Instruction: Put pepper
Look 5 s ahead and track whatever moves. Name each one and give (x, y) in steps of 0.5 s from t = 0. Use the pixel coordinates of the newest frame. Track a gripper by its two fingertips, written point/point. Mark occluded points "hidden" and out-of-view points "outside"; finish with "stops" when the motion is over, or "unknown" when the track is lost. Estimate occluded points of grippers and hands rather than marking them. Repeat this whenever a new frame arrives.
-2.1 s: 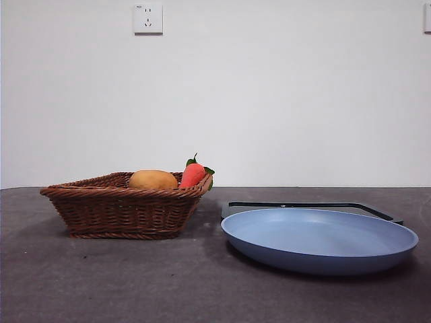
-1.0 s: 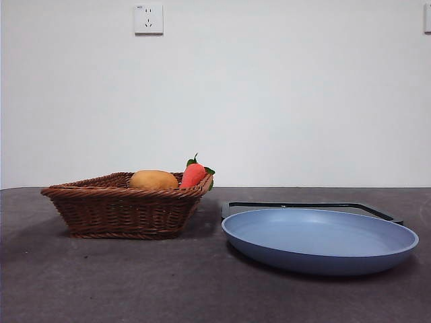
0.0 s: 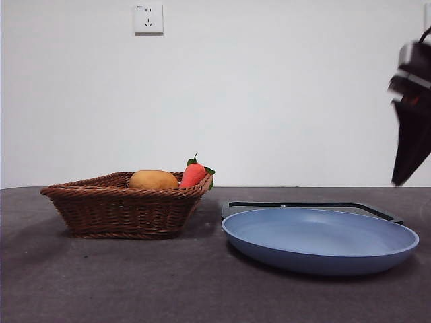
blue plate: (320, 241) (320, 240) (322, 207) (340, 89) (343, 69) (343, 70) (343, 70) (340, 102) (309, 134) (265, 156) (258, 157)
green pepper: hidden hidden hidden hidden hidden hidden (139, 190) (150, 144) (182, 128) (221, 143) (227, 144)
left gripper: outside outside outside (75, 101)/(112, 88) (107, 186)/(142, 181) (111, 209)/(137, 206) (115, 203)/(134, 201) (129, 147)/(151, 149) (161, 130)/(185, 135) (199, 146)/(221, 154) (198, 148)/(229, 153)
right gripper: (395, 186)/(430, 193) (386, 241)/(406, 247) (385, 196)/(394, 200) (409, 82)/(416, 87) (415, 62)/(422, 68) (415, 62)/(422, 68) (415, 62)/(422, 68) (407, 95)/(414, 101) (375, 129)/(383, 133) (333, 154)/(341, 156) (327, 156)/(335, 159)

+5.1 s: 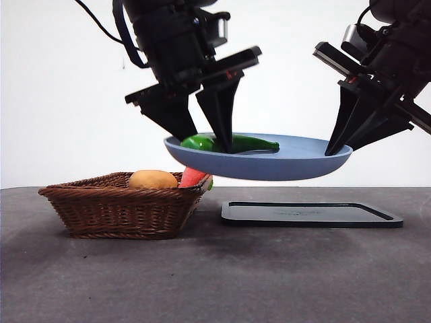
blue plate: (258, 157) (283, 149) (299, 178) (302, 203) stops
green pepper: (227, 143) (258, 139) (285, 172) (290, 197) stops
left gripper: (197, 148)/(229, 153) (179, 48)/(205, 35) outside outside outside outside outside outside outside outside outside
right gripper: (327, 155)/(335, 159) (344, 150)/(352, 153) (352, 177)/(358, 180) (353, 192)/(363, 197) (359, 113)/(382, 124) (380, 11)/(405, 26) outside outside outside outside outside

